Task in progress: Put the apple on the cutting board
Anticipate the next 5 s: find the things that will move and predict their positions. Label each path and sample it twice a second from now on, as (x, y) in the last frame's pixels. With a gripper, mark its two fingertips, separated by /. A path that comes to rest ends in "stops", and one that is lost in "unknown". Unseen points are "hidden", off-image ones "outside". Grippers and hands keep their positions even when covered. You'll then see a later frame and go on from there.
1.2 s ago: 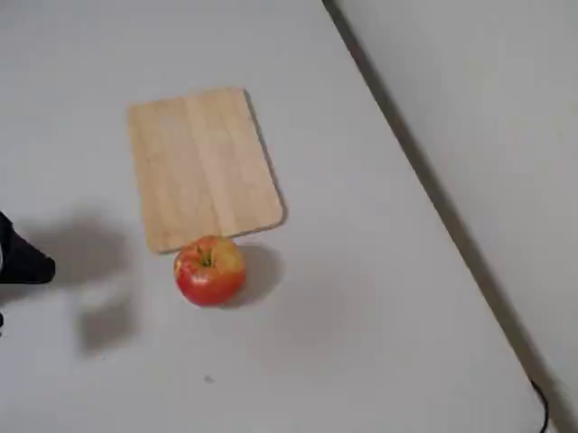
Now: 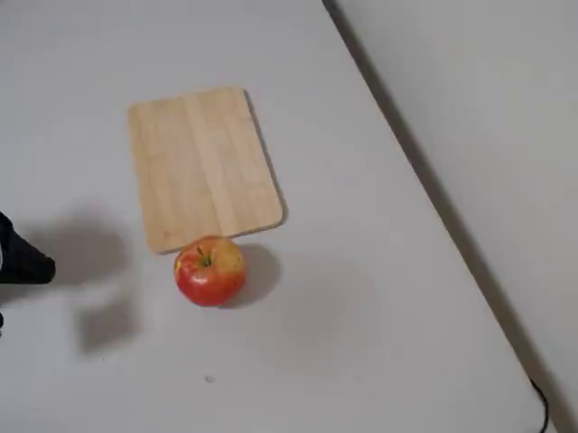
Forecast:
red and yellow apple: (210, 272) (210, 272) (210, 272) (210, 272) (211, 271) (213, 270) (208, 248) (179, 142) (171, 123) (174, 146) (174, 144)
black robot gripper: (53, 264)/(51, 276) (53, 264)/(51, 276) (120, 226)/(86, 270) (187, 188)/(121, 264) (218, 203)/(148, 272) (241, 230)/(172, 284) (251, 229)/(186, 273) (212, 114)/(161, 170) (203, 95)/(154, 150) (201, 115)/(147, 168) (180, 96)/(118, 158)

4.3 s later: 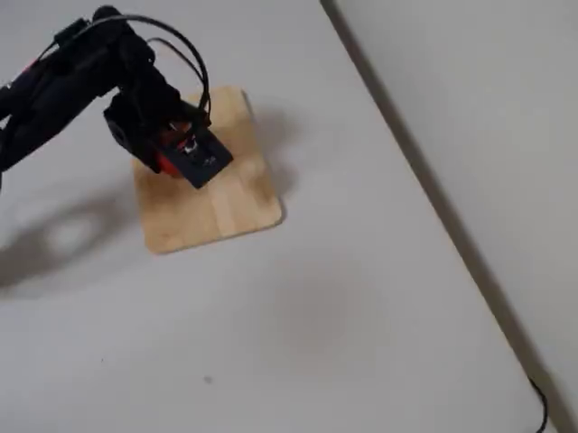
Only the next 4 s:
black robot gripper: (210, 123)/(158, 171) (188, 104)/(130, 162) (167, 85)/(101, 152) outside (45, 272)/(43, 284) stops

